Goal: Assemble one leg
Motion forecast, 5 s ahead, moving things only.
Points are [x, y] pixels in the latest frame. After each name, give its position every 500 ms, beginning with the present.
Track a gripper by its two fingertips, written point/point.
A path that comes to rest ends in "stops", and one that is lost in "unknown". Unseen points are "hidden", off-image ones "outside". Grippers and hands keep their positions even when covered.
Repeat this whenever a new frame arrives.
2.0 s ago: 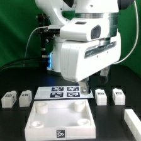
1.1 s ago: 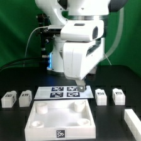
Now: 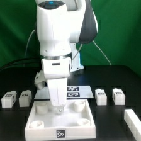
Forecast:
white square tabletop: [60, 119] [61, 120] [61, 120] [76, 125] [92, 128] [99, 129] stops
gripper: [60, 111]/[60, 101] [60, 107]/[60, 105] [60, 106]/[60, 106] [70, 110]/[70, 109] [91, 114]/[91, 113] [94, 114]/[94, 113] [95, 119]/[93, 110] [95, 120]/[92, 109] [96, 112]/[96, 102] [109, 98]/[123, 91] [110, 96]/[131, 91]

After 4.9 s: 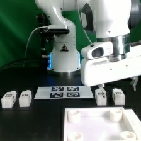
white table leg with tags: [119, 97] [119, 97] [119, 97] [119, 97] [120, 97] [121, 96] [121, 96] [120, 86] [120, 77] [126, 80] [124, 83]
gripper: [109, 97]/[130, 91] [113, 93]/[136, 89] [113, 92]/[134, 88] [112, 94]/[133, 93] [112, 95]/[132, 94] [117, 95]/[126, 94] [117, 95]/[126, 94] [115, 84]/[125, 82] [114, 74]/[124, 72] [114, 76]/[126, 73] [115, 77]/[128, 75]

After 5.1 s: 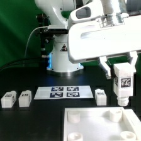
white table leg with tags: [124, 84] [126, 111] [129, 114] [127, 119] [129, 120] [128, 121] [126, 121] [126, 121] [126, 121] [127, 121] [128, 121]
gripper: [115, 77]/[129, 75] [118, 103]/[131, 101] [120, 107]/[133, 105] [120, 110]/[132, 108] [121, 113]/[134, 111] [114, 116]/[140, 112] [112, 117]/outside [114, 114]/outside [113, 109]/outside [116, 112]/outside [121, 110]/[135, 108]

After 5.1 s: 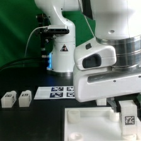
gripper: [121, 110]/[136, 108] [123, 109]/[135, 114] [129, 108]/[134, 116] [126, 107]/[137, 118] [115, 110]/outside [119, 113]/outside [125, 112]/[140, 115] [130, 113]/[137, 118] [127, 111]/outside [121, 109]/outside [116, 118]/outside

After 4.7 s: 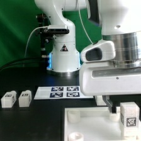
gripper: [118, 112]/outside [118, 118]/outside [123, 116]/[138, 117] [126, 113]/[133, 119] [126, 111]/[136, 122] [118, 112]/outside [114, 118]/outside [122, 116]/[138, 116] [128, 112]/[137, 119] [130, 112]/[135, 121] [118, 113]/outside

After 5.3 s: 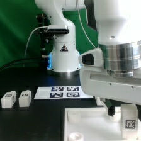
gripper: [115, 115]/outside [119, 118]/outside [121, 117]/[134, 121] [126, 114]/[127, 122] [129, 114]/[126, 122] [126, 110]/[131, 127] [119, 112]/outside [117, 118]/outside [123, 118]/[140, 120] [122, 116]/[131, 122] [127, 114]/[124, 120]

